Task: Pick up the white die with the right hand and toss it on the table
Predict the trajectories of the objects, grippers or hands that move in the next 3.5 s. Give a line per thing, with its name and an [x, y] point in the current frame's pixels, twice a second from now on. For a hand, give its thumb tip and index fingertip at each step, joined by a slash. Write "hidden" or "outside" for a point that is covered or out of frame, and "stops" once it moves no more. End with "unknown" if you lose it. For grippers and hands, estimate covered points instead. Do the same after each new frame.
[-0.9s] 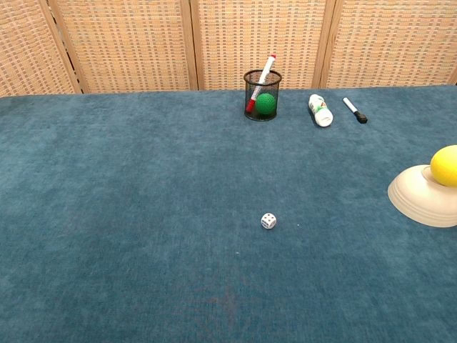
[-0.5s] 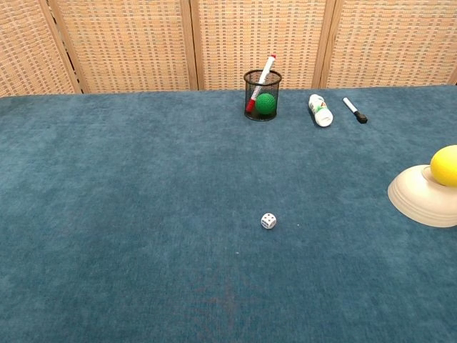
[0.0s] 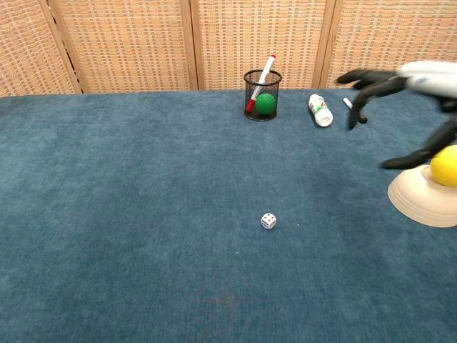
white die: [268, 221] [268, 221] [268, 221] [268, 221] [266, 219] [283, 124] [293, 111] [293, 176]
five-fingered robot hand: [383, 165]/[351, 127] [276, 217]/[258, 197] [264, 225]/[251, 209] [269, 227]/[257, 212] [265, 224]/[260, 217] [282, 128]/[276, 120] [301, 71]/[292, 37] [314, 71]/[303, 0]

